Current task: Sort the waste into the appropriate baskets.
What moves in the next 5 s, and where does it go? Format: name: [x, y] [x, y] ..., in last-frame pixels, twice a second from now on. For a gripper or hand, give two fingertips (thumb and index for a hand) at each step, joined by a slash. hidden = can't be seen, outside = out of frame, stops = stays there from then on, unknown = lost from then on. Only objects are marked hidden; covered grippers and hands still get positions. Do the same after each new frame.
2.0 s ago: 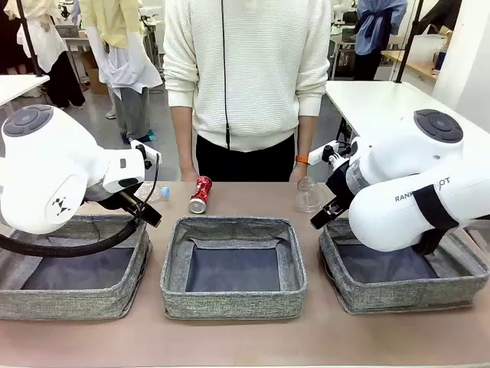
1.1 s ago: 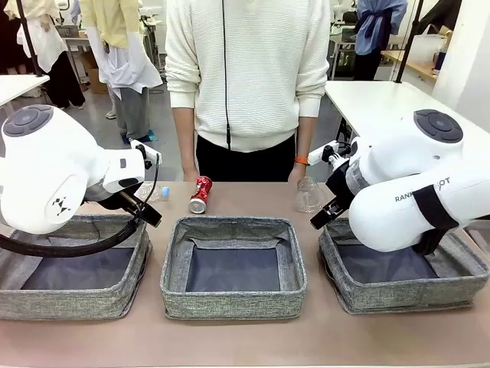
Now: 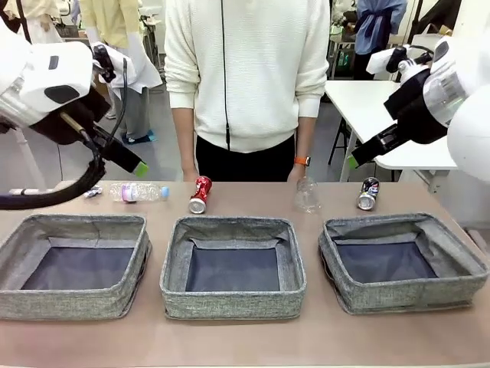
hand on the right: [288, 186]/[292, 196] [289, 186]/[293, 196] [290, 183]/[296, 193] [309, 174]/[315, 181] [337, 159]/[351, 170] [338, 159]/[357, 170] [339, 159]/[363, 171] [340, 160]/[367, 173] [339, 159]/[366, 171] stops
robot's left gripper: [142, 172]/[117, 152] [14, 151]/[39, 156] outside outside outside stops
robot's right gripper: [385, 147]/[352, 161] [420, 179]/[410, 162] outside outside outside outside outside [427, 186]/[395, 170] [437, 196]/[400, 182] [409, 200]/[376, 186] [392, 198]/[364, 184]

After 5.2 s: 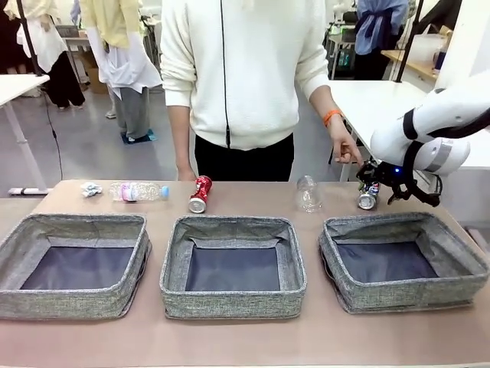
black Pepsi can: [368, 193] [368, 193] [369, 194] [369, 194] [372, 194] [391, 184] [400, 184] [366, 186] [300, 137] [265, 69] [267, 55]
hand on the left: [195, 186]/[189, 195] [196, 187]/[190, 196] [196, 187]/[190, 196] [197, 187]/[191, 196] [196, 187]/[190, 197] [192, 189]/[186, 198] [187, 190]/[181, 199] [183, 190]/[177, 200] [183, 191]/[177, 200] [187, 191]/[181, 200] [196, 190]/[190, 199]
hand on the right: [337, 159]/[364, 170] [338, 160]/[365, 171] [338, 161]/[365, 171] [338, 161]/[365, 170] [337, 161]/[364, 170] [325, 163]/[346, 170] [301, 173]/[311, 176] [286, 182]/[294, 187] [287, 183]/[294, 189] [288, 186]/[293, 195] [293, 188]/[298, 197]
robot's right gripper: [391, 200]/[363, 186] [387, 202]/[361, 187] [374, 200]/[367, 196] [374, 200]/[366, 196] [375, 200]/[367, 196] [410, 185]/[400, 180] [404, 206]/[391, 204] [395, 215]/[382, 212] [292, 141]/[277, 135] [275, 76]/[258, 71] [277, 63]/[259, 58]

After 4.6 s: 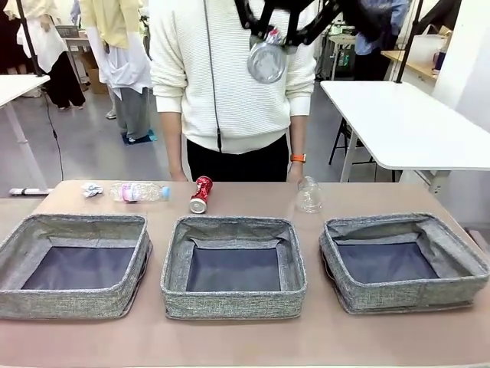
black Pepsi can: [267, 56] [266, 54] [266, 54] [266, 54] [266, 54] [266, 54] [299, 86] [341, 124] [375, 163] [379, 200] [383, 236]
hand on the left: [188, 191]/[182, 200] [198, 190]/[192, 199] [198, 189]/[191, 198] [198, 189]/[191, 199] [201, 186]/[195, 195] [205, 182]/[198, 192] [203, 182]/[196, 192] [200, 183]/[193, 193] stops
hand on the right: [288, 187]/[292, 196] [294, 188]/[299, 198] [292, 188]/[298, 198] [289, 181]/[295, 190] [314, 175]/[332, 188] [339, 169]/[369, 186] [343, 168]/[376, 186] stops
robot's right gripper: [278, 64]/[260, 59] [276, 65]/[259, 60] [276, 65]/[259, 61] [276, 65]/[259, 61] [276, 65]/[259, 61] [276, 65]/[259, 61] [276, 65]/[259, 61] [297, 78]/[280, 75] [396, 186]/[382, 183] [404, 233]/[391, 228] [414, 238]/[375, 221]

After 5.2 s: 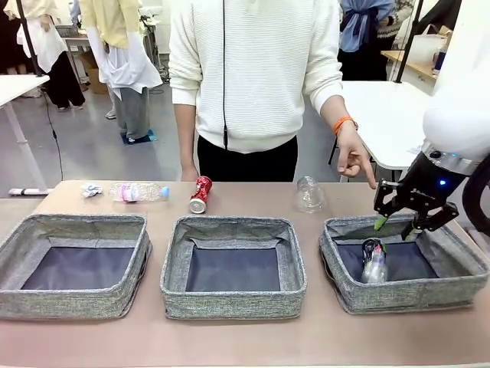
hand on the left: [198, 184]/[191, 194] [196, 186]/[188, 196] [190, 189]/[184, 199] [186, 190]/[180, 199] [183, 191]/[177, 200] [188, 182]/[181, 194] [198, 168]/[191, 184] [208, 154]/[201, 174] [212, 148]/[204, 170] stops
hand on the right: [341, 171]/[374, 189] [325, 164]/[351, 181] [281, 159]/[288, 166] [278, 170]/[285, 179] [275, 182]/[282, 191] [276, 187]/[283, 196] [279, 187]/[285, 197] [283, 188]/[288, 197] stops
robot's left gripper: outside outside outside outside outside outside outside outside outside outside/[9, 203] [148, 209]/[128, 202]
robot's right gripper: [404, 237]/[380, 227] [410, 236]/[369, 217] [373, 182]/[349, 142] [422, 192]/[421, 143] stops

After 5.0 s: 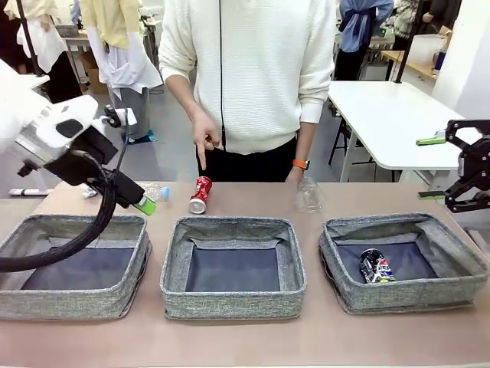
red soda can: [201, 195] [201, 195] [201, 195] [201, 195] [201, 195] [201, 195] [201, 195] [200, 195] [200, 196] [214, 193] [232, 189]
hand on the left: [212, 148]/[204, 169] [212, 148]/[204, 169] [211, 147]/[203, 169] [212, 148]/[203, 169] [212, 148]/[204, 169] [212, 148]/[204, 169] [212, 148]/[204, 169] [212, 148]/[204, 169] [211, 148]/[204, 169] [207, 159]/[203, 175] [201, 172]/[203, 181]
hand on the right: [286, 188]/[290, 198] [286, 188]/[291, 198] [286, 188]/[291, 198] [286, 188]/[291, 198] [286, 188]/[291, 198] [286, 188]/[290, 198] [285, 188]/[290, 198] [285, 188]/[289, 198] [284, 187]/[289, 197] [280, 187]/[285, 197] [274, 188]/[279, 198]
robot's left gripper: [148, 209]/[128, 202] [136, 205]/[116, 199] [191, 164]/[160, 168] [212, 180]/[181, 182] [209, 188]/[180, 189] [213, 193]/[185, 196] [214, 193]/[187, 196] [204, 197]/[197, 198] [204, 197]/[196, 198] [204, 199]/[196, 199] [239, 190]/[230, 189]

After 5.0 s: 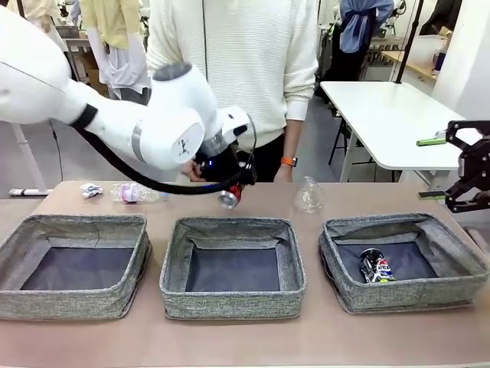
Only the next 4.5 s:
red soda can: [232, 189] [211, 169] [204, 176] [219, 99] [233, 57] [239, 48] stops
hand on the left: [201, 172]/[203, 181] [179, 186]/[172, 195] [178, 185]/[171, 194] [178, 186]/[171, 196] [185, 188]/[179, 197] [194, 186]/[188, 196] [198, 184]/[191, 193] stops
hand on the right: [274, 188]/[279, 198] [266, 186]/[273, 196] [265, 187]/[271, 197] [267, 187]/[273, 197] [273, 187]/[278, 197] [280, 187]/[285, 197] [282, 186]/[287, 196] [271, 181]/[280, 189] [309, 148]/[316, 161] [335, 167]/[365, 186]
robot's left gripper: [239, 190]/[230, 189] [221, 172]/[209, 174] [214, 178]/[202, 181] [226, 125]/[211, 128] [246, 61]/[229, 63] [250, 56]/[233, 57] stops

